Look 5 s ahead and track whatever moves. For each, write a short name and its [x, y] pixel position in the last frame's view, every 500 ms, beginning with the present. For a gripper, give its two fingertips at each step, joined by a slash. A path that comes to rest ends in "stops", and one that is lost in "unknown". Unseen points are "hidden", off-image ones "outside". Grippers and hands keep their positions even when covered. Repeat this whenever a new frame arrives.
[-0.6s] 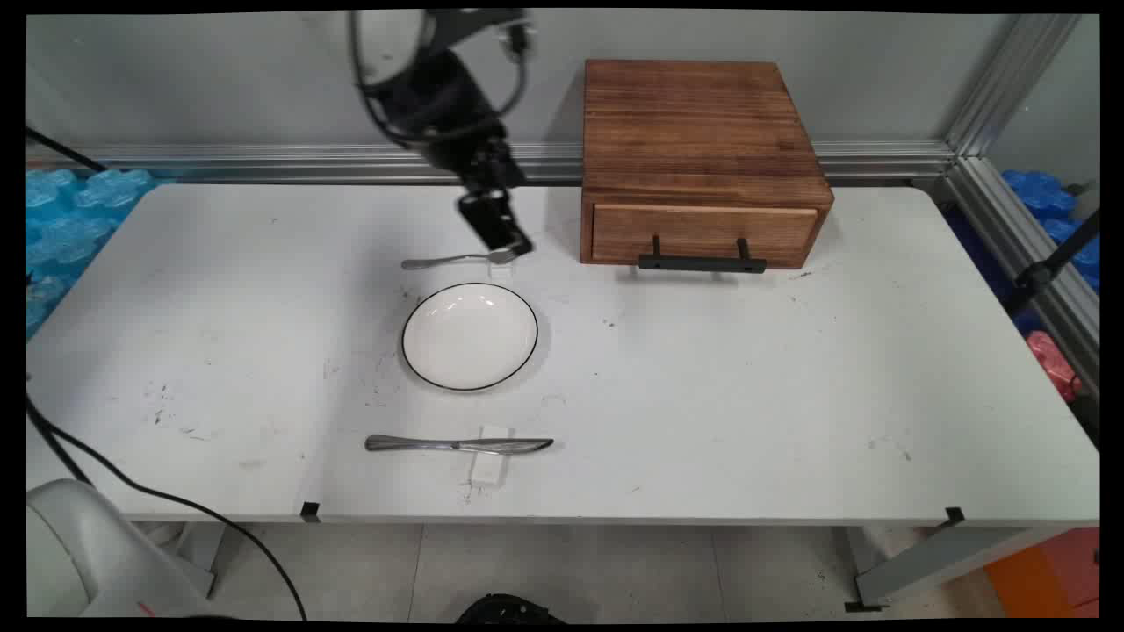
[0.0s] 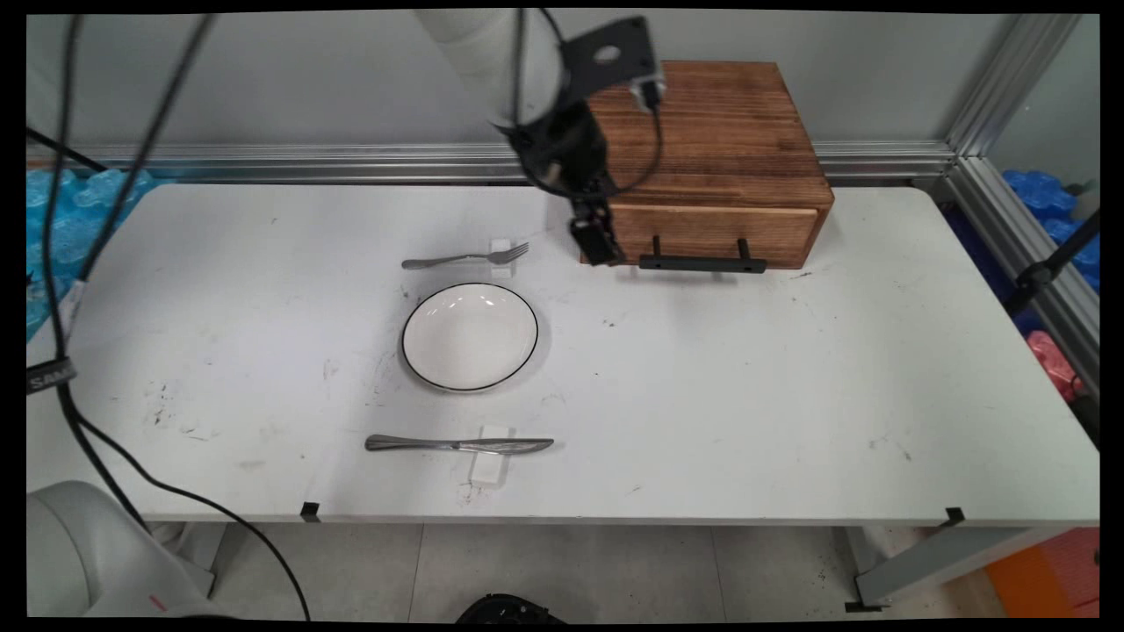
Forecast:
wooden drawer with black handle: [694, 176] [694, 176] [694, 176] [694, 176] [694, 176] [694, 176] [694, 176] [696, 184] [698, 202] [701, 222] [705, 243]
black robot gripper: [609, 262]/[599, 205] [647, 276]/[637, 221] [684, 291]/[675, 238] [706, 303]/[697, 249] [713, 309]/[705, 254] [718, 315]/[710, 258] [720, 323]/[711, 264] [722, 334]/[713, 274] [718, 360]/[709, 298] [717, 391]/[708, 325] [720, 428]/[710, 357]

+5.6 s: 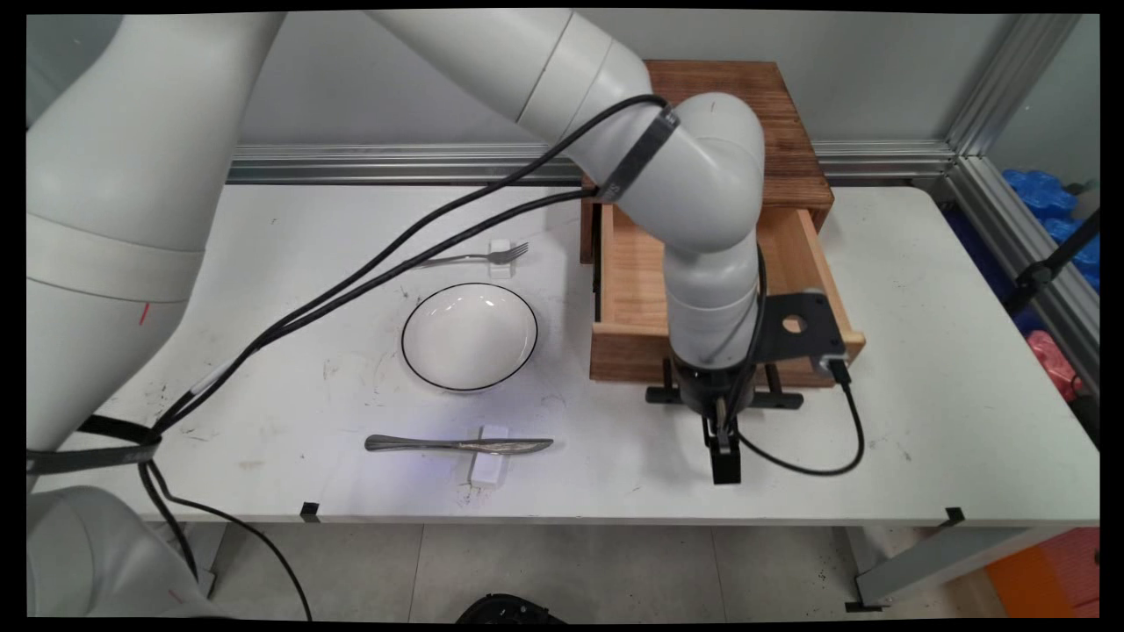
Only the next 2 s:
wooden drawer with black handle: [709, 269] [712, 287] [713, 298] [715, 305] [717, 312]
black robot gripper: [724, 472]/[713, 395] [720, 501]/[710, 421] [716, 518]/[707, 437] [712, 529]/[703, 449] [709, 541]/[701, 460]

